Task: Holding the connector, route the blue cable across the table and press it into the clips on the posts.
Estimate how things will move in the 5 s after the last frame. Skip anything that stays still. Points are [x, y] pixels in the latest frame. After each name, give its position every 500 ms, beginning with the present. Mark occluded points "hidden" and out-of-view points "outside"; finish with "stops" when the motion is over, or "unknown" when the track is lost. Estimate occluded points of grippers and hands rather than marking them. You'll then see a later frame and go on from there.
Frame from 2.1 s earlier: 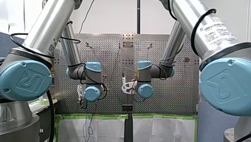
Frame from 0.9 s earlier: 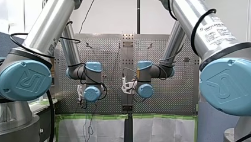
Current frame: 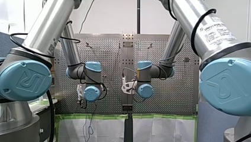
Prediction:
blue cable with connector: [93, 114] [89, 111] [90, 110] [87, 102] [86, 95] [84, 87] [81, 82] [78, 79] [76, 77] [74, 76] [74, 76]
robot's left gripper: [102, 86] [97, 84] [98, 82] [94, 70] [92, 62] [89, 54] [85, 51] [83, 46] [81, 42] stops
robot's right gripper: [134, 85] [136, 95] [135, 95] [129, 79] [121, 57] [114, 53] [110, 48] [108, 47] [107, 43] stops

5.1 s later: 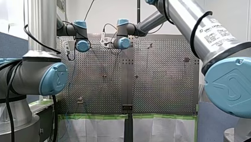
blue cable with connector: [74, 76] [73, 76] [73, 76] [73, 76] [76, 77] [78, 76] [82, 75] [82, 73] [78, 74] [79, 75] [81, 75]
robot's left gripper: [81, 42] [79, 43] [81, 46] [80, 48] [79, 50] [79, 52] [79, 51] [81, 43] [88, 44] [92, 42] [95, 45]

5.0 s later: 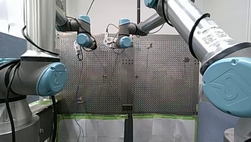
blue cable with connector: [81, 75] [79, 76] [78, 76] [77, 77] [75, 79] [74, 80] [77, 79] [78, 81] [81, 84] [85, 87] [89, 88]
robot's left gripper: [95, 45] [96, 45] [95, 46] [94, 52] [94, 62] [95, 70] [95, 76] [95, 76] [96, 78] [97, 78] [97, 76]
robot's right gripper: [111, 45] [111, 45] [111, 45] [111, 49] [113, 59] [115, 67] [116, 73] [118, 77] [121, 76] [124, 76] [127, 76]

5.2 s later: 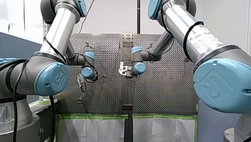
blue cable with connector: [90, 89] [90, 89] [92, 88] [94, 87] [95, 87] [96, 87] [96, 88] [96, 89] [96, 88] [96, 86] [95, 84]
robot's left gripper: [96, 77] [96, 79] [97, 78] [102, 70] [111, 73] [112, 74] [112, 74] [113, 78] [113, 78] [113, 78] [113, 75]
robot's right gripper: [127, 76] [127, 76] [127, 76] [129, 76] [129, 76] [129, 76] [130, 76] [130, 76] [131, 76] [131, 76] [131, 72]

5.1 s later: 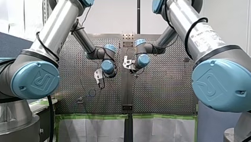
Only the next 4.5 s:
blue cable with connector: [95, 84] [95, 78] [94, 74] [93, 71] [92, 69] [92, 68] [93, 67] stops
robot's left gripper: [113, 73] [113, 64] [113, 57] [113, 48] [113, 47] [113, 44] [113, 48] [111, 48] [110, 51] [112, 48]
robot's right gripper: [131, 70] [132, 59] [134, 50] [135, 42] [134, 43] [135, 43] [138, 46] [141, 45] stops

